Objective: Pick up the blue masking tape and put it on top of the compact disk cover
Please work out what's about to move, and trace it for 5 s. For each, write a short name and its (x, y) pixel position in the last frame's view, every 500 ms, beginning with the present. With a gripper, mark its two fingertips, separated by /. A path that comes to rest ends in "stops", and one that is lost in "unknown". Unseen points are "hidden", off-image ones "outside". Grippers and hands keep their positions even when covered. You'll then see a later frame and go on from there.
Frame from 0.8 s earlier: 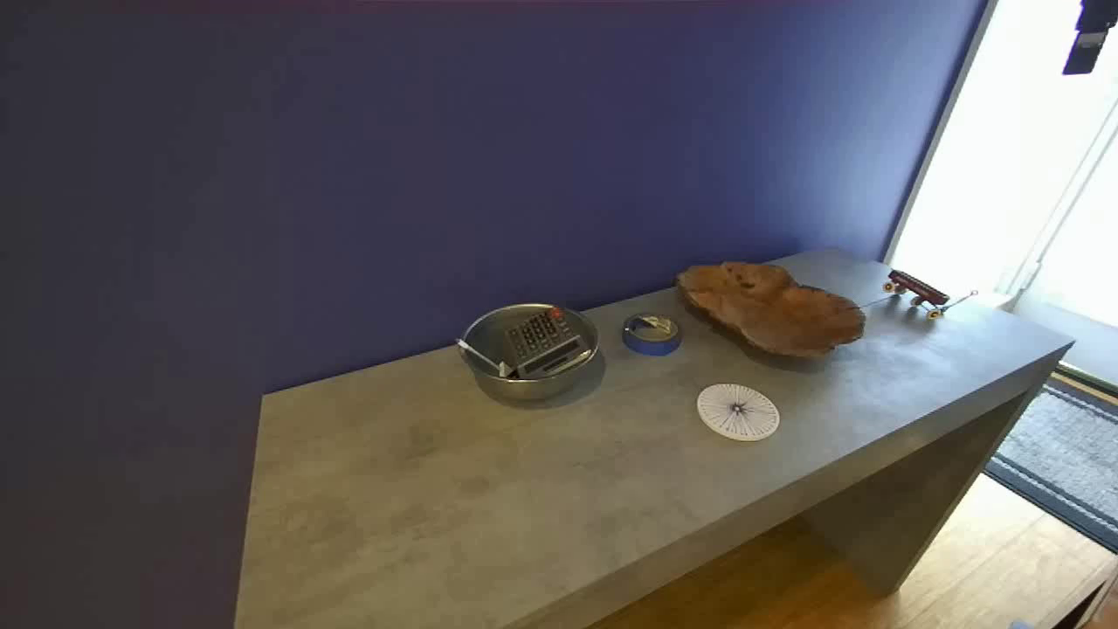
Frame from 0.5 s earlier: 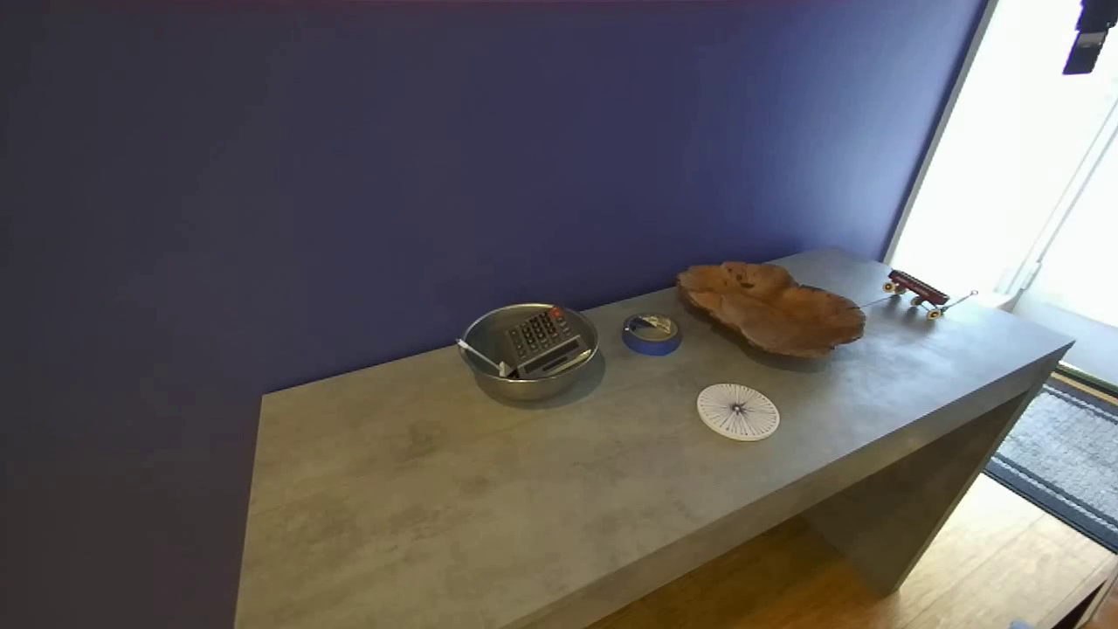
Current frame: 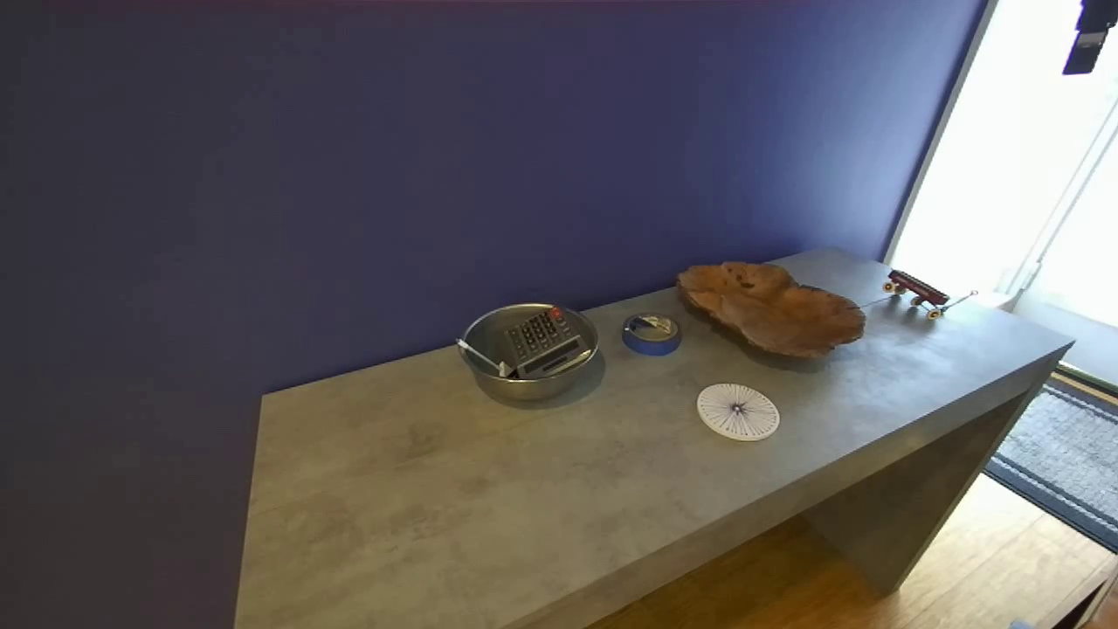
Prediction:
blue masking tape roll: (652, 334) (652, 334) (652, 334) (652, 334) (652, 334) (652, 334) (652, 334) (652, 334) (652, 334) (648, 338) (723, 353)
gripper: (1083, 53)/(1072, 73) (945, 111)/(941, 120) (868, 164)/(865, 170) (852, 224)/(853, 242) (768, 283)/(772, 315) (751, 293)/(752, 324) (683, 317)/(684, 349) (657, 328)/(659, 352) (647, 347)/(648, 355) (646, 352)/(647, 357) (726, 369)/(728, 374)

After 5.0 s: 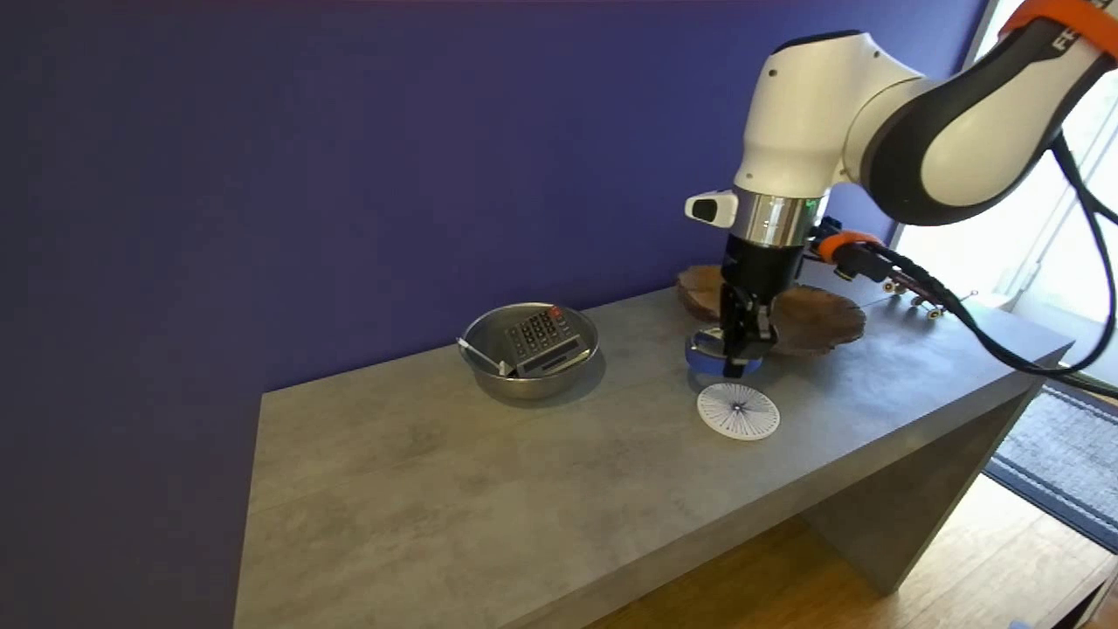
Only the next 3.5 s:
blue masking tape roll: (723, 353) (736, 368) (749, 384) (745, 395) (741, 402) stops
gripper: (726, 369)/(728, 374) (757, 394)/(760, 400) (758, 401)/(761, 407) (750, 421)/(753, 427) stops

